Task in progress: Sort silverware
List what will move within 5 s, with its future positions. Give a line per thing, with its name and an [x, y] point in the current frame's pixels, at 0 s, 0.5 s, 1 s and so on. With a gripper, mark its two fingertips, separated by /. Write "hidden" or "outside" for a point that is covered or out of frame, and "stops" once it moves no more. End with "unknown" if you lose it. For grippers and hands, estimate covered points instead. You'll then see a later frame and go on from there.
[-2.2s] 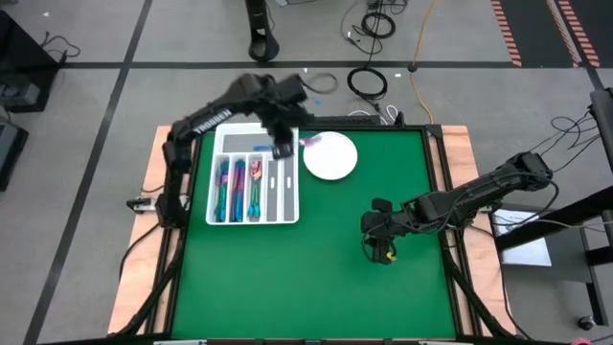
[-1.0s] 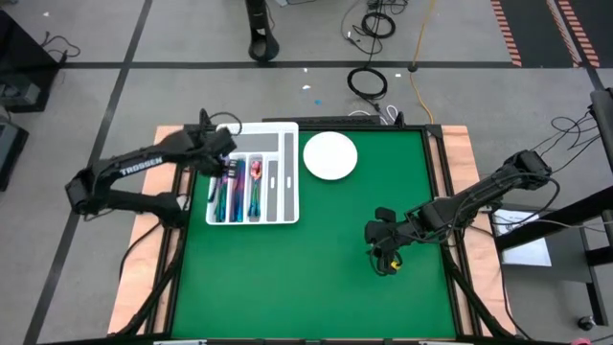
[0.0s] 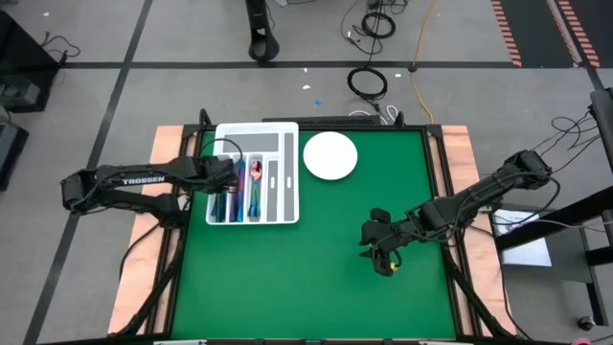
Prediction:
robot's left gripper: [219, 185]/[219, 185] [220, 184]/[220, 185] [217, 184]/[224, 185] [228, 173]/[237, 176] [269, 160]/[274, 167] [280, 201]/[281, 213] [253, 191]/[253, 203] [242, 191]/[242, 202] [244, 196]/[244, 206] stops
robot's right gripper: [359, 255]/[359, 246] [359, 255]/[359, 246] [359, 255]/[360, 246] [359, 255]/[360, 246] [359, 255]/[359, 246] [336, 236]/[336, 226] [326, 208]/[328, 199] [348, 199]/[350, 190] [363, 203]/[363, 195] [367, 201]/[367, 194] [369, 207]/[369, 199]

